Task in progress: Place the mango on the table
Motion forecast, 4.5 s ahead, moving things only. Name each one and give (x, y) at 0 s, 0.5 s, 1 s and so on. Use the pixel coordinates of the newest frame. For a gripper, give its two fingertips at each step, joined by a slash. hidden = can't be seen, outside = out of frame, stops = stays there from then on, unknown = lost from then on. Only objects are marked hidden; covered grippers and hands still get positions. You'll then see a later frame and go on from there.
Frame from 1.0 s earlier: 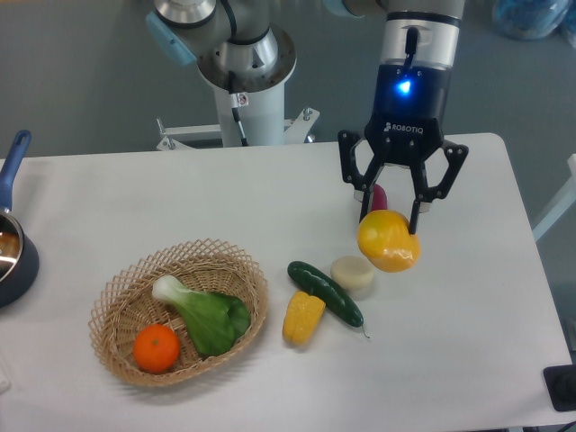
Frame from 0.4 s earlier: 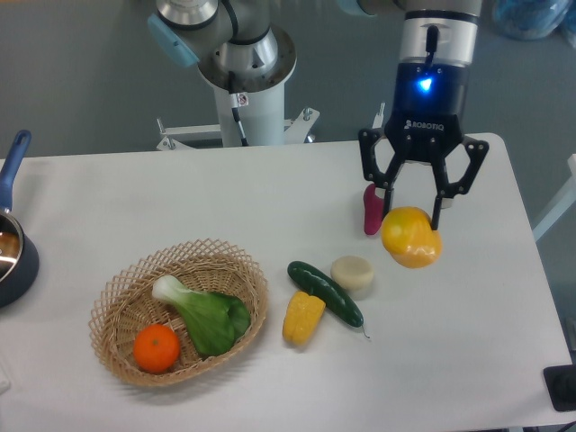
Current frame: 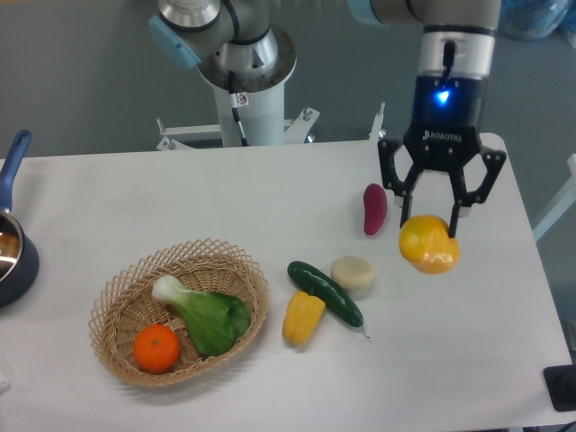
yellow mango: (428, 244) (420, 262) (413, 302) (412, 324) (410, 337) (406, 344) (401, 349) (395, 352) stops
gripper: (442, 234)/(411, 228) (435, 254)/(408, 246) (428, 300)/(408, 287) (424, 323)/(406, 310) (426, 337)/(407, 325) (421, 341)/(401, 331) (421, 345)/(392, 329) (436, 345)/(389, 318) (514, 294)/(453, 275) (567, 219)/(507, 197)

